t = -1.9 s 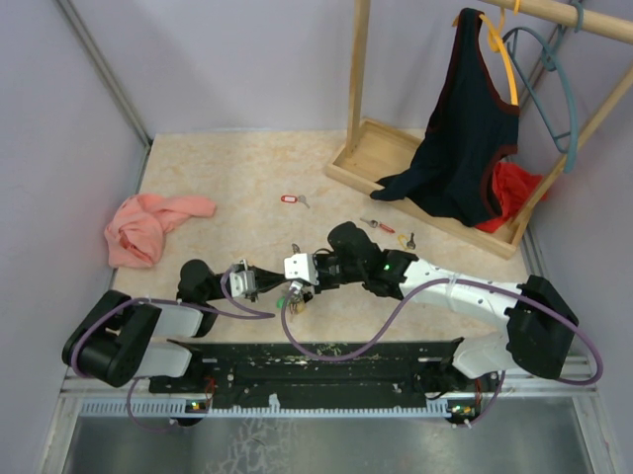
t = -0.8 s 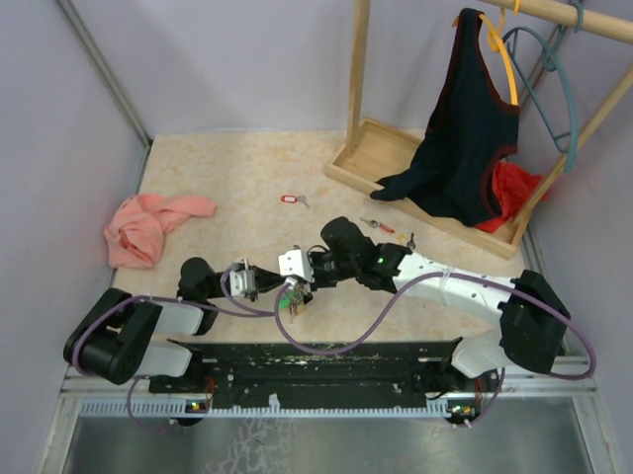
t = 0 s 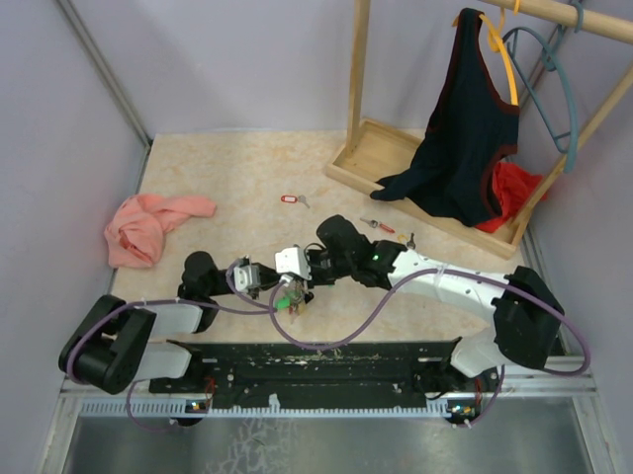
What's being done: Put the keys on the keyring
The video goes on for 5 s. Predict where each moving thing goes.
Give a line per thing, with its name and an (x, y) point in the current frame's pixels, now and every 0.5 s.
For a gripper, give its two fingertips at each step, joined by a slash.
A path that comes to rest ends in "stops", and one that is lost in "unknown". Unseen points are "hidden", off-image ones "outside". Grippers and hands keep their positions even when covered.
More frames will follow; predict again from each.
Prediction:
robot's right gripper: (298, 276)/(298, 275) (298, 275)/(298, 275) (298, 273)/(298, 272) (298, 271)/(298, 270) (298, 269)/(298, 269) (299, 268)/(299, 267) (298, 274)/(298, 273) (297, 274)/(297, 273) (298, 273)/(298, 272) (295, 273)/(295, 271) (294, 269)/(294, 261)

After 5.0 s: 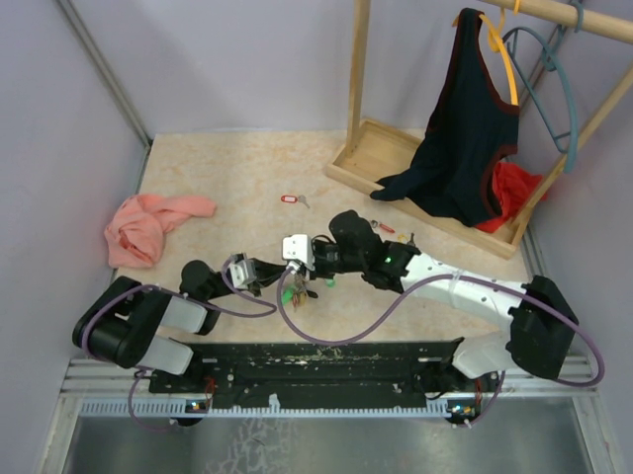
robot's left gripper: (294, 268)/(294, 268) (293, 264)/(293, 264) (292, 263)/(292, 263) (292, 262)/(292, 262) (292, 262)/(292, 262) (292, 264)/(292, 264) (291, 266)/(291, 266) (286, 260)/(292, 270) (284, 254)/(296, 283) (296, 253)/(299, 272) (301, 260)/(303, 273)
robot's right gripper: (294, 269)/(294, 261) (307, 273)/(307, 264) (298, 266)/(300, 257) (297, 268)/(298, 260) (296, 264)/(297, 262) (296, 265)/(297, 264) (295, 272)/(295, 271) (304, 275)/(304, 274) (307, 269)/(307, 268) stops

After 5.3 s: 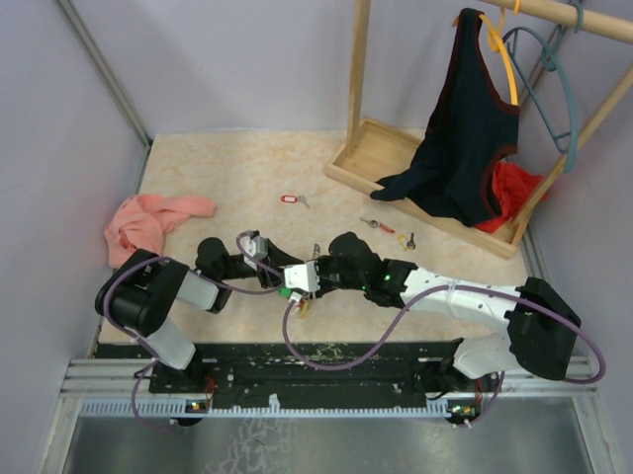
robot's left gripper: (304, 264)/(304, 274) (305, 269)/(305, 270) (303, 269)/(303, 269) (295, 247)/(303, 277) (276, 230)/(299, 255) (283, 249)/(300, 276) (299, 263)/(304, 280) (307, 268)/(309, 281) (310, 275)/(310, 275) (305, 270)/(305, 270) (301, 266)/(301, 266)

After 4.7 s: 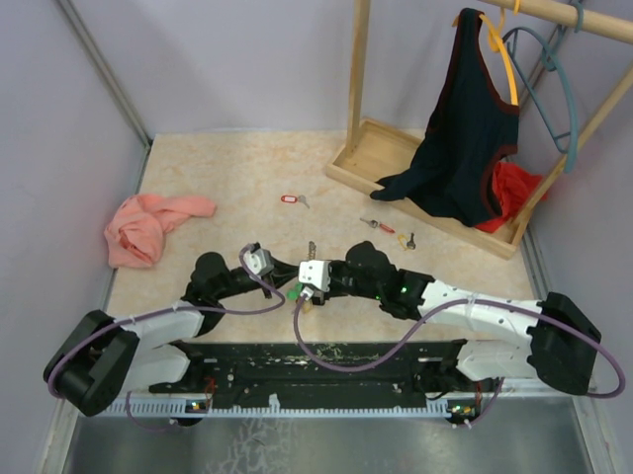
robot's left gripper: (304, 269)/(304, 269) (302, 266)/(302, 266) (302, 263)/(302, 263) (300, 261)/(300, 261) (301, 262)/(301, 262) (303, 265)/(303, 265) (302, 266)/(302, 266) (298, 260)/(303, 270) (307, 263)/(309, 271) (305, 257)/(309, 265) (293, 240)/(299, 247)
robot's right gripper: (314, 273)/(314, 272) (310, 273)/(310, 272) (308, 270)/(310, 265) (318, 276)/(324, 263) (314, 276)/(318, 262) (308, 275)/(310, 264) (310, 273)/(311, 272) (313, 258)/(313, 257) (314, 263)/(314, 262) (312, 267)/(312, 266) (312, 268)/(312, 267)

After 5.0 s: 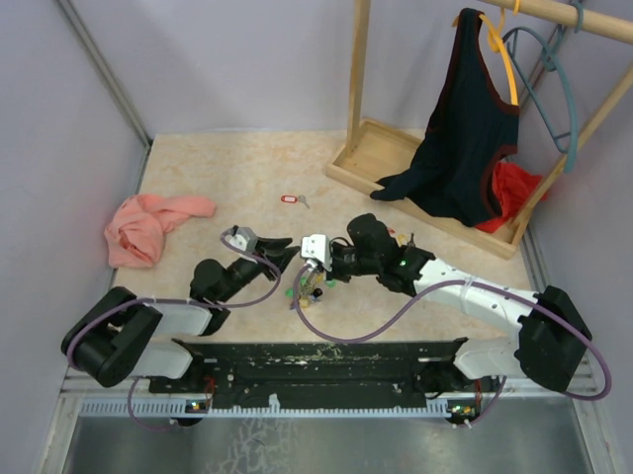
robot's left gripper: (293, 240)/(299, 246) (302, 270)/(305, 277) (309, 271)/(311, 280) (311, 270)/(313, 279) (314, 277)/(314, 277) stops
robot's right gripper: (312, 268)/(312, 267) (314, 268)/(314, 267) (314, 269)/(314, 268) (313, 272)/(313, 270) (314, 272)/(314, 271) (319, 275)/(319, 273) (318, 278)/(319, 277) (319, 282)/(320, 281) (318, 284)/(318, 283) (312, 284)/(312, 283) (317, 280)/(317, 279)

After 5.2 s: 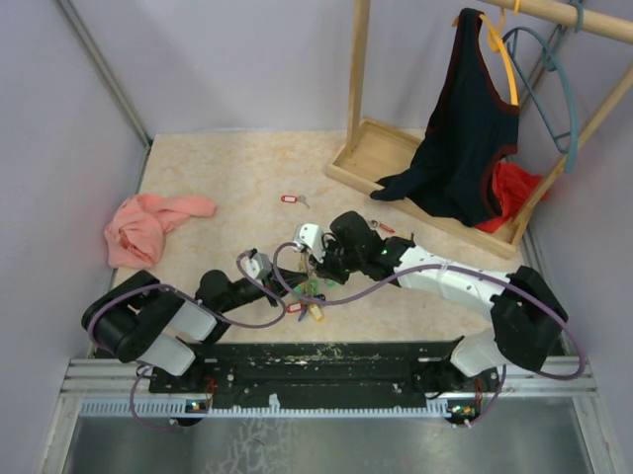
robot's left gripper: (308, 277)/(308, 277) (308, 278)/(310, 283) (315, 274)/(316, 279) (318, 275)/(320, 279) (320, 276)/(320, 276) (318, 279)/(318, 279) (319, 281)/(319, 281) (319, 282)/(319, 282) (318, 283)/(318, 283) stops
robot's right gripper: (319, 273)/(319, 272) (320, 268)/(321, 266) (321, 270)/(321, 269) (320, 271)/(320, 270) (321, 273)/(322, 272) (330, 280)/(331, 279) (329, 283)/(330, 282) (327, 287)/(327, 286) (333, 281)/(337, 274) (330, 278)/(332, 270) (326, 289)/(327, 282)

